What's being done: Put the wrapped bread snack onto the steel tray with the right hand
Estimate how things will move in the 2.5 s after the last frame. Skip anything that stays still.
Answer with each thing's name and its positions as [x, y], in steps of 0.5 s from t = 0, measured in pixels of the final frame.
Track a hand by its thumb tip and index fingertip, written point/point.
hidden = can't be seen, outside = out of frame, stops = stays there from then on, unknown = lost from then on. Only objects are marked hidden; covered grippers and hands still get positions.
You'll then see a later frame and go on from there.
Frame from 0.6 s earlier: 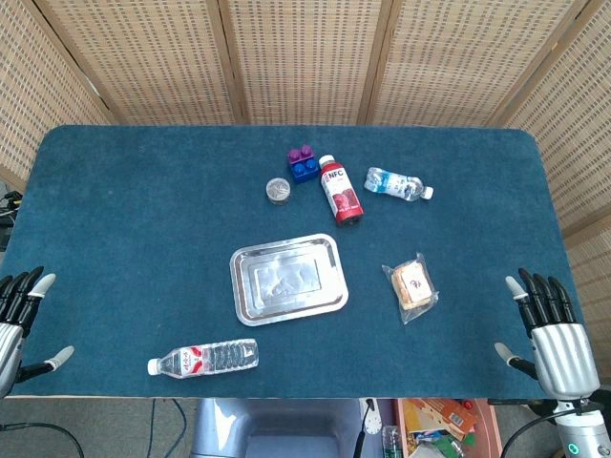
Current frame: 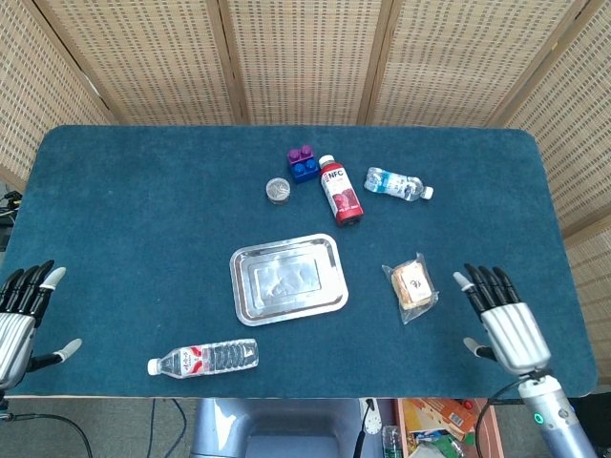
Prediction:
wrapped bread snack: [411, 288] [411, 288] [402, 286] [352, 280] [277, 288] [268, 285]
left robot hand: [79, 342]/[64, 270] [85, 329]/[70, 257] [84, 323]/[69, 252] [84, 321]/[69, 250] [82, 317]/[67, 246] [76, 316]/[58, 245]
right robot hand: [466, 341]/[455, 275] [423, 312]/[394, 261] [401, 298]/[385, 262] [351, 290]/[333, 257] [276, 296]/[255, 267] [274, 299]/[243, 247]

